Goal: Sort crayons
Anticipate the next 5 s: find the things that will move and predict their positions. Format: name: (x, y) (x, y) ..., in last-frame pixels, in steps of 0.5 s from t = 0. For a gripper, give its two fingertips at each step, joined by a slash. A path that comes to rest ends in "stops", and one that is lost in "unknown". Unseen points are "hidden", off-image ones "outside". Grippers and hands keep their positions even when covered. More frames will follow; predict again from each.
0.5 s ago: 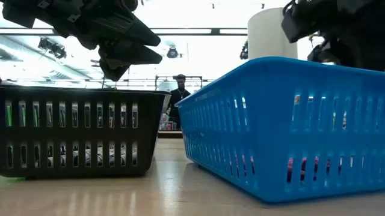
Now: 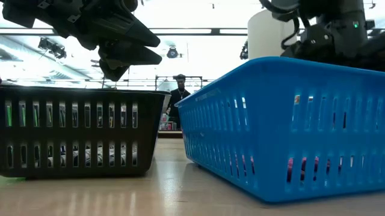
robot's left gripper: (160, 58)/(158, 42) (160, 58)/(158, 42) (166, 45)/(163, 29) (167, 45)/(164, 29) (162, 40)/(163, 34) (169, 28)/(172, 24) outside outside (74, 7)/outside (73, 28)/(62, 10) (84, 61)/(82, 46)
robot's right gripper: (374, 118)/(353, 121) (379, 141)/(351, 140) (370, 157)/(350, 153) (338, 147)/(337, 147) (339, 55)/(337, 56) outside outside (291, 4)/(288, 20) (280, 27)/(279, 38) outside/(293, 9) outside/(295, 1)

